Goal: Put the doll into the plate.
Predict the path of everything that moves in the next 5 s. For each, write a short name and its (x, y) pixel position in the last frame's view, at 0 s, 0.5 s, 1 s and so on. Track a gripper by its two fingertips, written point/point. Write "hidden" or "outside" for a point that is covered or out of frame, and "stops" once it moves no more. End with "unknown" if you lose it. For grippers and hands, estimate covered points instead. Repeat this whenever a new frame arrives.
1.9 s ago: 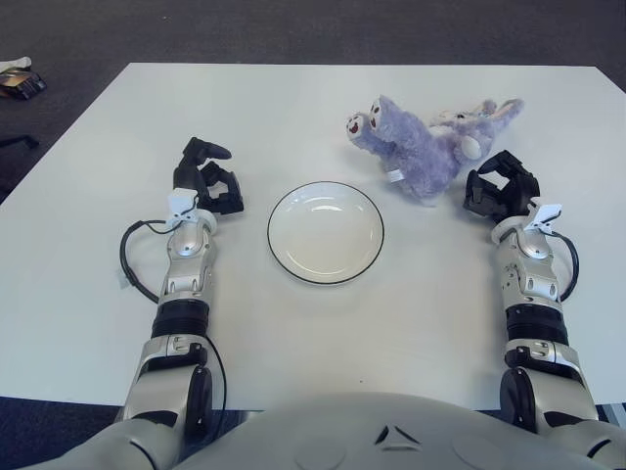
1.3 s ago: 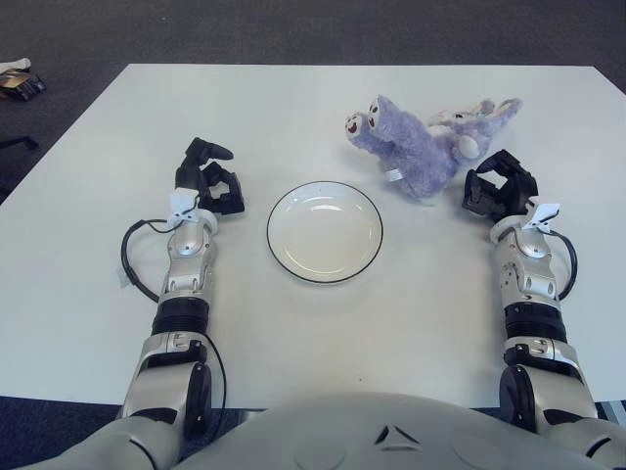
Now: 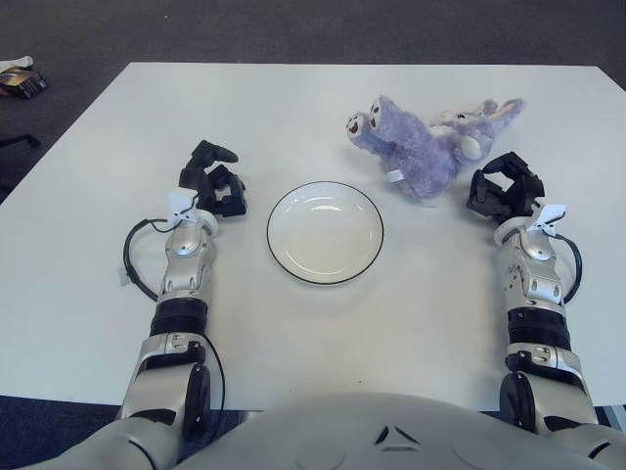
left gripper: (234, 175)/(238, 160) (235, 174)/(240, 161) (253, 155)/(260, 142) (271, 138)/(280, 126) (287, 128)/(295, 117) (307, 118)/(313, 111) (332, 112)/(334, 104) (352, 119)/(347, 90) (367, 138)/(354, 89) (372, 146)/(361, 92) (377, 154)/(368, 95)

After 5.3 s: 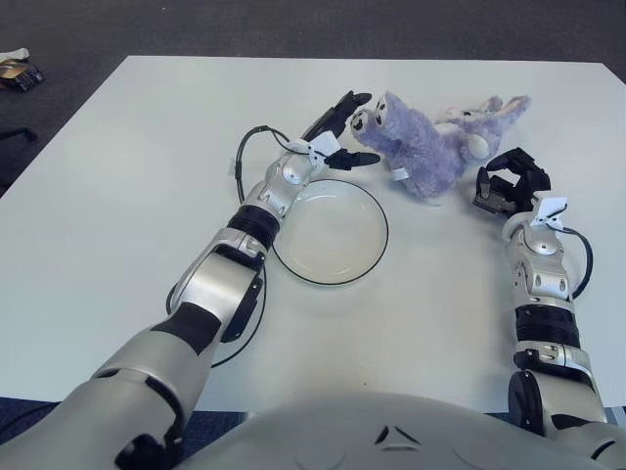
left gripper: (379, 159)/(372, 97) (381, 158)/(376, 100) (383, 158)/(380, 103) (384, 155)/(381, 107) (384, 148)/(380, 110) (383, 143)/(379, 112) (383, 144)/(379, 113) (383, 139)/(381, 110) (386, 131)/(386, 103) (391, 123)/(392, 93) (396, 122)/(398, 91)
right gripper: (482, 167)/(487, 169) (481, 168)/(486, 169) (479, 168)/(485, 169) (477, 168)/(483, 170) (476, 168)/(482, 170) (476, 168)/(482, 170) (478, 169)/(484, 171) (488, 166)/(494, 166) (504, 160)/(510, 158) (512, 152)/(519, 150) (515, 155)/(522, 149)

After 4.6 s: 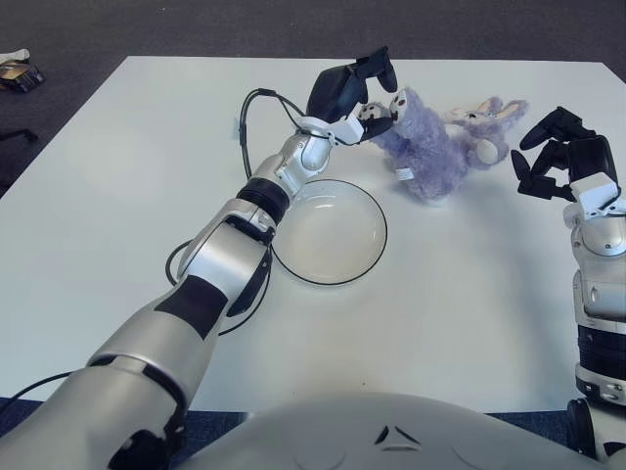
purple plush bunny: (444, 146) (445, 146) (446, 147) (446, 147) (444, 148) (445, 148) (449, 149) (453, 149) stops
left gripper: (392, 121)/(393, 91) (397, 122)/(399, 91) (402, 122)/(405, 91) (403, 133)/(415, 93) (399, 155)/(428, 94) (401, 163)/(436, 91) (412, 166)/(445, 96) (422, 166)/(451, 102) (431, 161)/(450, 112) (438, 149)/(451, 118) (436, 143)/(448, 118)
right gripper: (514, 151)/(520, 148) (515, 156)/(522, 150) (517, 161)/(523, 152) (517, 164)/(525, 154) (517, 165)/(525, 155) (517, 166)/(525, 156) (515, 168)/(524, 158) (515, 169)/(523, 159) (514, 171)/(523, 160) (513, 173)/(523, 163) (512, 176)/(521, 165)

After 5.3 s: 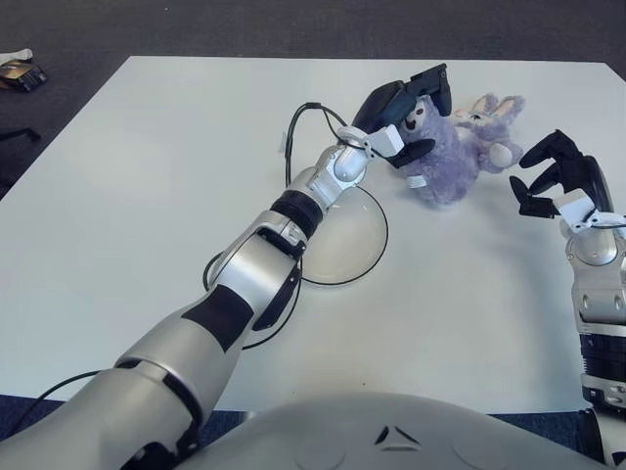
left gripper: (434, 142)/(446, 116) (419, 145)/(432, 120) (401, 145)/(419, 121) (395, 148)/(416, 126) (388, 150)/(413, 130) (384, 153)/(409, 134) (382, 155)/(407, 136) (383, 155)/(409, 136) (383, 154)/(408, 135) (383, 155)/(409, 136) (389, 152)/(414, 131)
right gripper: (511, 176)/(519, 165) (511, 178)/(519, 167) (506, 177)/(514, 165) (507, 169)/(516, 157) (509, 159)/(517, 147) (510, 148)/(516, 128) (508, 142)/(510, 113) (502, 145)/(495, 103) (492, 151)/(479, 104) (486, 156)/(464, 106) (475, 166)/(449, 114)

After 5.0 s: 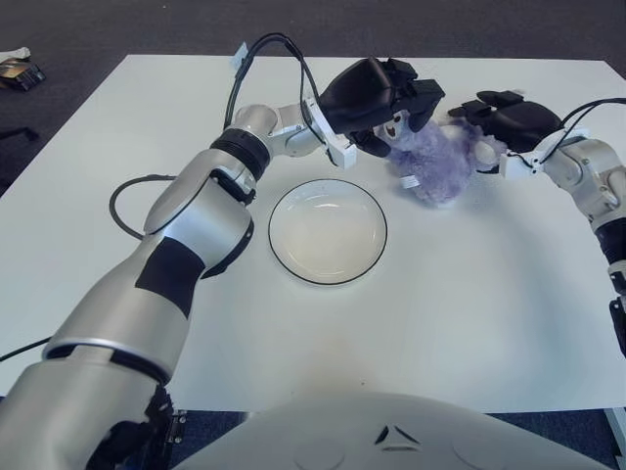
purple plush bunny: (444, 149) (444, 149) (444, 149) (442, 148) (440, 147) (439, 145) (436, 140) (434, 134) (430, 127) (421, 115) (401, 109)
left gripper: (389, 152)/(414, 131) (393, 152)/(418, 130) (393, 153)/(416, 131) (392, 153)/(413, 131) (392, 154)/(414, 132) (389, 151)/(411, 129) (373, 132)/(387, 107) (354, 110)/(359, 80) (334, 92)/(330, 60) (307, 93)/(297, 67) (291, 105)/(280, 84)
right gripper: (475, 166)/(449, 114) (466, 162)/(440, 110) (460, 160)/(432, 116) (454, 158)/(430, 116) (451, 155)/(432, 119) (450, 152)/(436, 122) (449, 148)/(438, 118) (448, 142)/(440, 113) (446, 136)/(440, 106) (440, 126)/(432, 94) (424, 120)/(413, 83)

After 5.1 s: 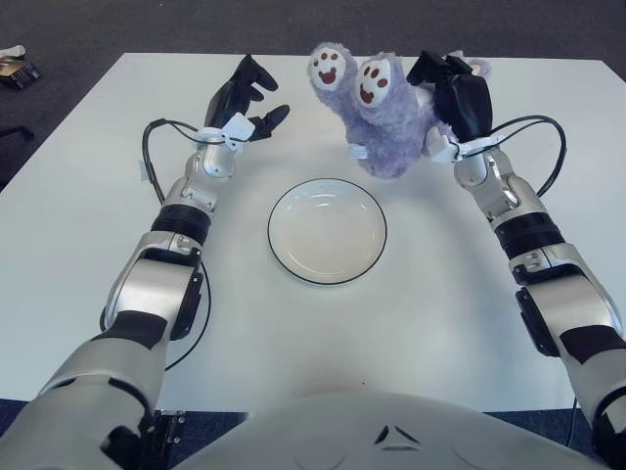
purple plush bunny: (397, 109) (368, 128) (343, 145) (330, 167) (323, 183) (320, 195) (318, 201) (316, 206) (313, 203) (309, 201) (301, 195)
white plate with dark rim: (329, 232) (329, 232) (329, 232) (329, 232) (327, 237) (323, 245) (322, 249) stops
left gripper: (289, 108)/(277, 88) (287, 119)/(276, 94) (286, 126)/(277, 100) (293, 124)/(282, 106) (298, 123)/(286, 109) (300, 124)/(289, 110) (301, 126)/(290, 112) (302, 127)/(291, 113) (302, 131)/(291, 116) (301, 136)/(291, 121) (300, 137)/(291, 121)
right gripper: (421, 118)/(409, 81) (396, 132)/(381, 97) (375, 145)/(356, 111) (362, 162)/(341, 131) (357, 177)/(332, 148) (355, 188)/(326, 160) (353, 194)/(323, 167) (351, 199)/(320, 172) (347, 198)/(315, 170) (345, 196)/(311, 166) (342, 190)/(305, 158)

